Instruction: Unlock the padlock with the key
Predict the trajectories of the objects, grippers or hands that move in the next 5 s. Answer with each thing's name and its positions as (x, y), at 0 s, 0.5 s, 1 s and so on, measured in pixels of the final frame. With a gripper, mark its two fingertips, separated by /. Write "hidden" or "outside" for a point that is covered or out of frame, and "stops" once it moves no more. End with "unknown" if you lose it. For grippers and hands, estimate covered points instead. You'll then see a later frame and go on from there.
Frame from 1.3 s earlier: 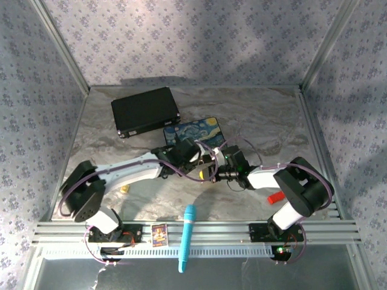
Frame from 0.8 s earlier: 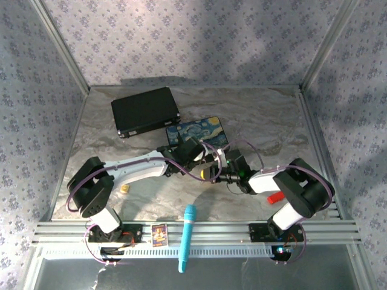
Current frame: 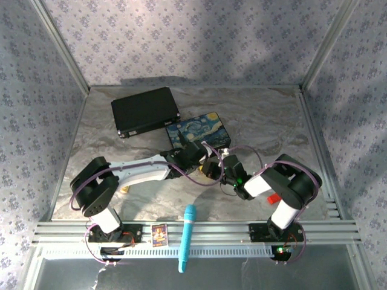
Starry Night painted box: (198, 137) (198, 135) (197, 135) (196, 135) (196, 135) (191, 136) (188, 137) (186, 136) stops
small brass padlock: hidden hidden hidden (207, 163) (207, 164) (212, 166) (224, 169) (234, 169) (237, 170) stops
small silver key: hidden hidden hidden hidden hidden (213, 172) (222, 174) (233, 175) (238, 175) stops
robot's left gripper: (189, 155)/(191, 158) (190, 155)/(192, 158) (191, 155)/(193, 158) (192, 156)/(194, 159) (191, 155)/(194, 159) (183, 153)/(191, 164) (170, 152)/(183, 163) (152, 153)/(168, 160) (142, 156)/(160, 161) (140, 154)/(158, 158) (135, 154)/(154, 156)
robot's right gripper: (202, 165)/(203, 166) (204, 164)/(205, 164) (204, 161)/(205, 162) (210, 154)/(211, 155) (209, 161)/(210, 162) (212, 164)/(213, 164) (226, 167)/(227, 168) (235, 169)/(237, 170) (236, 168)/(241, 169) (239, 165)/(248, 167) (238, 154)/(251, 155)

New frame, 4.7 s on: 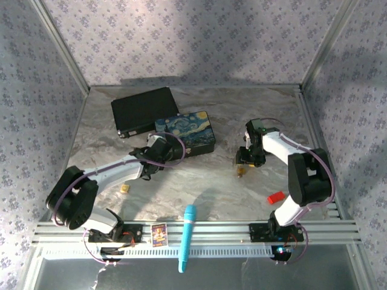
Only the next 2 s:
robot's left gripper: (139, 154)/(157, 158) (130, 153)/(152, 154) (106, 146)/(128, 140) (95, 149)/(116, 142) (106, 142)/(127, 139)
robot's right gripper: (239, 163)/(249, 164) (239, 144)/(259, 146) (258, 139)/(280, 141) (263, 140)/(284, 143) (259, 140)/(279, 142)

